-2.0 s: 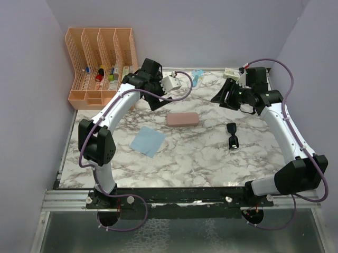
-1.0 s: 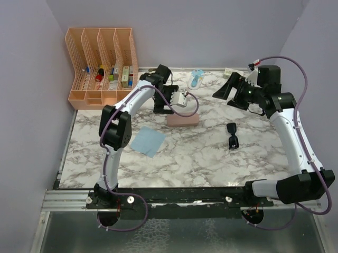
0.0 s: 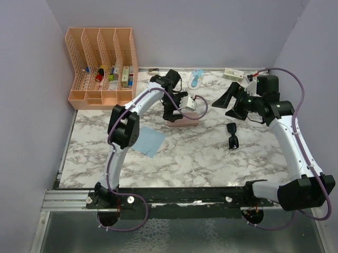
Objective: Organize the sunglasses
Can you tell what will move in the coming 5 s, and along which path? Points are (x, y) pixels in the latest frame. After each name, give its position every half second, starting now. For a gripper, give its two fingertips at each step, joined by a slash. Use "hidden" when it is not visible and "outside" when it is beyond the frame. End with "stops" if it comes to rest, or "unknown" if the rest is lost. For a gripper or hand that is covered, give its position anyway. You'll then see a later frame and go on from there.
pink glasses case: (183, 120) (183, 119) (183, 119) (183, 120) (183, 120) (174, 121) stops
robot's left gripper: (177, 108)/(174, 122) (175, 112)/(173, 126) (176, 113)/(174, 124) (176, 116)/(174, 126) (174, 105)/(177, 109) (166, 84)/(166, 84) (167, 73)/(167, 73) (165, 35)/(165, 35) (163, 42)/(164, 42) (161, 85)/(160, 104) (166, 106)/(163, 122)
robot's right gripper: (213, 104)/(226, 113) (213, 106)/(224, 115) (212, 106)/(223, 115) (212, 107)/(223, 116) (218, 88)/(228, 97) (216, 84)/(225, 94) (219, 89)/(230, 99) (219, 91)/(230, 100) (220, 92)/(231, 102) (219, 100)/(230, 110) (218, 106)/(229, 116)

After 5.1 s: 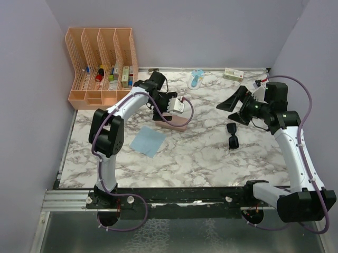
pink glasses case: (171, 122) (171, 122) (172, 122) (173, 120) (177, 117) (181, 111) (184, 83) (187, 78) (195, 83) stops
robot's left gripper: (169, 106)/(166, 121) (171, 109)/(165, 124) (171, 112)/(164, 127) (171, 114)/(166, 125) (170, 115)/(165, 125) (174, 108)/(177, 117) (177, 83)/(186, 84) (184, 83)/(189, 78) (190, 94)/(194, 89) stops
robot's right gripper: (218, 106)/(228, 116) (216, 107)/(226, 117) (215, 108)/(224, 118) (213, 110)/(223, 120) (213, 110)/(222, 120) (214, 100)/(223, 110) (217, 90)/(226, 98) (213, 87)/(218, 96) (214, 75)/(215, 81) (205, 79)/(206, 84) (199, 80)/(200, 86)

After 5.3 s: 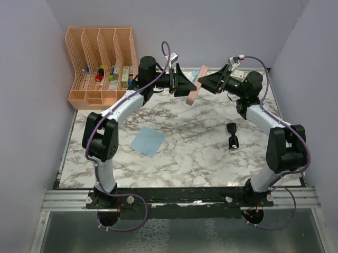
pink glasses case: (197, 85) (197, 85) (196, 86) (195, 88) (187, 80) (189, 75) (187, 86) (186, 111) (188, 122) (192, 127) (193, 130)
robot's left gripper: (194, 93)/(197, 88) (194, 92)/(194, 86) (193, 92)/(192, 84) (190, 95)/(189, 84) (181, 87)/(177, 77) (181, 81)/(181, 76) (177, 95)/(185, 99) (177, 111)/(179, 120) (182, 120)/(183, 127) (186, 126)/(188, 131) (186, 127)/(188, 131)
robot's right gripper: (199, 79)/(199, 84) (200, 78)/(199, 82) (203, 81)/(198, 85) (202, 82)/(196, 90) (202, 79)/(202, 79) (230, 78)/(230, 78) (238, 83)/(238, 84) (235, 93)/(235, 94) (230, 111)/(230, 112) (227, 121)/(227, 122) (225, 123)/(225, 124)

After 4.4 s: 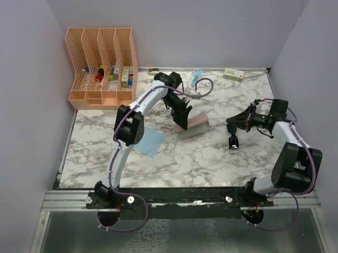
pink glasses case: (192, 126) (193, 129) (192, 131) (192, 132) (191, 132) (191, 132) (191, 132) (191, 131) (191, 130) (192, 118) (194, 106)
robot's left gripper: (186, 123)/(187, 129) (185, 127)/(188, 131) (185, 128)/(188, 130) (185, 126)/(189, 130) (182, 119)/(187, 126) (189, 116)/(194, 128) (186, 116)/(191, 128) (186, 121)/(189, 129) (186, 125)/(186, 126) (188, 109)/(188, 109) (187, 97)/(188, 98)
robot's right gripper: (227, 120)/(227, 120) (225, 123)/(225, 123) (224, 123)/(224, 126) (219, 123)/(219, 130) (218, 124)/(219, 130) (218, 124)/(218, 130) (218, 125)/(218, 130) (218, 125)/(218, 130) (218, 125)/(218, 130) (218, 125)/(218, 129) (218, 123)/(218, 127)

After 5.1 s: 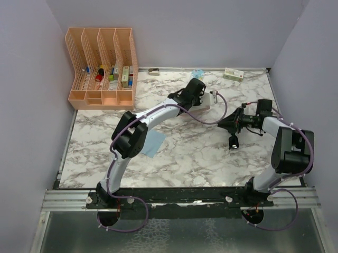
pink glasses case: (194, 104) (192, 104) (189, 103) (185, 105) stops
robot's left gripper: (188, 95)/(188, 96) (183, 101)/(183, 101) (185, 96)/(185, 97) (185, 96)/(185, 99) (186, 92)/(186, 99) (184, 91)/(185, 101) (178, 86)/(181, 95) (161, 71)/(168, 80) (150, 85)/(157, 93) (130, 98)/(138, 104) (115, 110)/(125, 115)
robot's right gripper: (218, 122)/(218, 125) (215, 108)/(215, 108) (206, 109)/(206, 110) (203, 110)/(203, 111) (199, 114)/(199, 115) (196, 116)/(196, 117) (195, 116)/(195, 117) (193, 113)/(193, 113) (193, 110)/(193, 110) (193, 115)/(195, 118) (163, 135)/(168, 134)

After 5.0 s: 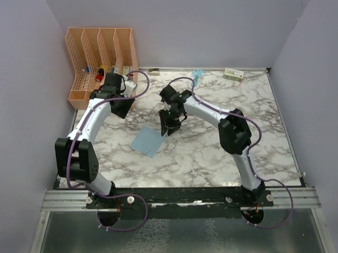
light blue cleaning cloth: (148, 141) (148, 141) (148, 141) (148, 141) (154, 143) (174, 149) (176, 150) (178, 151) stops
robot's left gripper: (115, 110)/(125, 115) (116, 109)/(126, 114) (117, 108)/(126, 113) (120, 107)/(129, 112) (127, 107)/(135, 111) (140, 105)/(148, 110) (148, 110)/(155, 115) (151, 118)/(158, 122) (150, 122)/(157, 125) stops
robot's right gripper: (163, 135)/(168, 134) (164, 136)/(170, 135) (161, 137)/(167, 136) (163, 138)/(164, 138) (169, 140)/(170, 139) (190, 153)/(191, 153) (188, 148)/(198, 149) (185, 135)/(194, 134) (183, 138)/(190, 136) (184, 137)/(188, 137) (185, 137)/(185, 137)

